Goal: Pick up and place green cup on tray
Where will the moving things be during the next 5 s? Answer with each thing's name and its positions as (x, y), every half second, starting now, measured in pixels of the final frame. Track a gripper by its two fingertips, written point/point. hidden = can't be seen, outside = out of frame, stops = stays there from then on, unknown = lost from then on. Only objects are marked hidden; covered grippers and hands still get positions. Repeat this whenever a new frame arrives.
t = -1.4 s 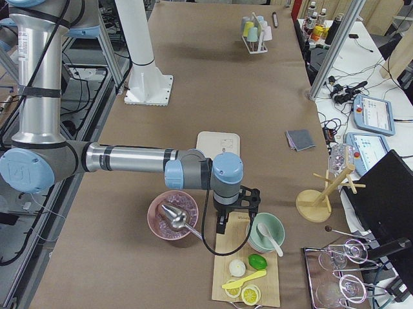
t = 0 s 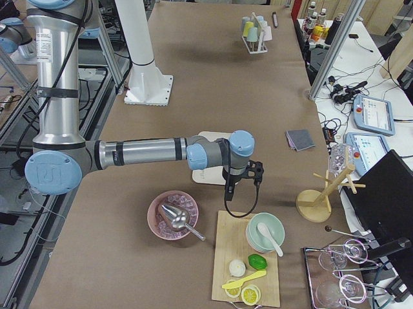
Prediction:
robot's left gripper: outside outside outside/(232, 1) outside/(237, 7) (249, 10)/(237, 17) (249, 23)/(238, 25) (248, 29)/(238, 27) (248, 32)/(239, 29) (250, 35)/(242, 32) (251, 37)/(243, 34) (253, 36)/(245, 33)
robot's right gripper: (229, 179)/(227, 199) (225, 174)/(223, 191) (221, 175)/(220, 191) (219, 177)/(218, 189) (217, 180)/(217, 189) stops

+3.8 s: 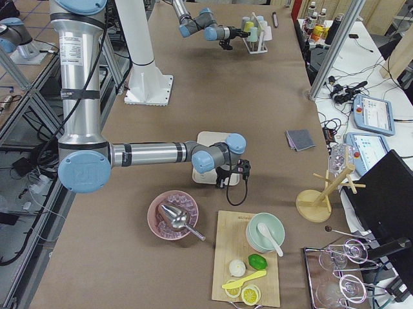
cream rectangular tray: (217, 158) (217, 158) (217, 158) (219, 154) (222, 145) (226, 137) (228, 116) (230, 95) (223, 91) (219, 91) (217, 91)
robot's left gripper: (250, 34)/(241, 31) (251, 37)/(243, 34) (252, 36)/(244, 33) (254, 38)/(246, 35) (256, 38)/(249, 35) (257, 37)/(250, 34) stops
robot's right gripper: (218, 182)/(217, 187) (218, 182)/(218, 187) (218, 183)/(217, 187) (218, 184)/(218, 186) (219, 179)/(219, 180) (226, 161)/(226, 162) (240, 135)/(240, 136) (234, 114)/(234, 114) (224, 107)/(224, 107) (221, 106)/(221, 107) (219, 106)/(219, 107)

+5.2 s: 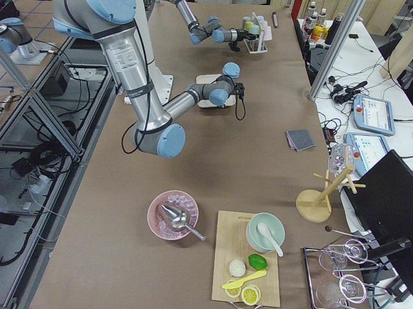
green cup: (254, 32) (254, 30) (254, 27) (254, 25) (255, 23) (255, 21) (255, 20) (255, 19) (255, 19) (254, 22) (252, 25)
robot's left gripper: (258, 36)/(253, 33) (259, 35)/(254, 32) (259, 33)/(254, 30) (258, 31)/(253, 27) (258, 29)/(254, 25) (259, 26)/(254, 22) (260, 24)/(255, 20) (260, 22)/(255, 19) (260, 24)/(255, 22) (259, 28)/(254, 28) (258, 30)/(253, 33)
robot's right gripper: (219, 106)/(219, 107) (219, 107)/(219, 108) (220, 108)/(220, 109) (220, 109)/(220, 109) (220, 109)/(220, 110) (221, 104)/(221, 113) (227, 108)/(227, 117) (233, 119)/(233, 130) (233, 135)/(234, 147) (228, 170)/(229, 186) (213, 198)/(212, 220)

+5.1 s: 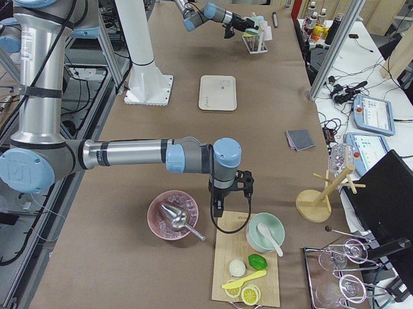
green cup: (252, 26) (248, 34) (242, 45) (235, 57) (229, 69) (227, 73) (225, 76) (223, 79) (221, 81) stops
robot's left gripper: (257, 30)/(252, 34) (255, 35)/(249, 41) (249, 45)/(242, 53) (240, 64)/(231, 70) (235, 76)/(226, 79) (233, 77)/(223, 80) (231, 79)/(221, 81) (228, 82)/(218, 84) (227, 86)/(217, 87) stops
robot's right gripper: (211, 200)/(210, 222) (206, 205)/(206, 228) (208, 204)/(207, 227) (208, 204)/(208, 227) (207, 206)/(207, 229) (208, 209)/(208, 232) (209, 211)/(208, 234) (213, 209)/(214, 232) (217, 206)/(218, 229) stops

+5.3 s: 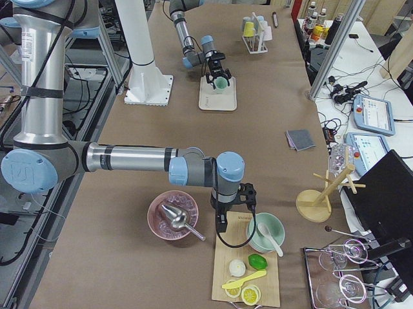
robot's left gripper: (228, 87)/(215, 90) (228, 85)/(215, 88) (228, 81)/(215, 84) (228, 77)/(215, 81) (241, 69)/(228, 75) (256, 55)/(245, 64) (267, 33)/(257, 45) (274, 12)/(266, 25) outside/(263, 9) outside/(243, 2) (224, 1)/(224, 5)

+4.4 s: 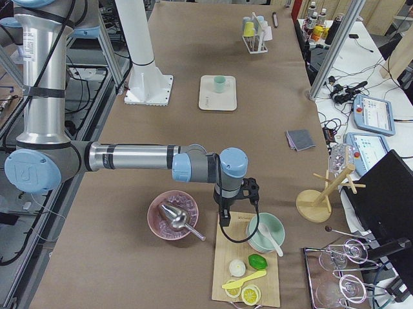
robot's left gripper: outside/(249, 2) outside/(228, 4) (222, 1)/(222, 5) (223, 0)/(223, 4) outside/(221, 4) outside/(221, 1) outside stops

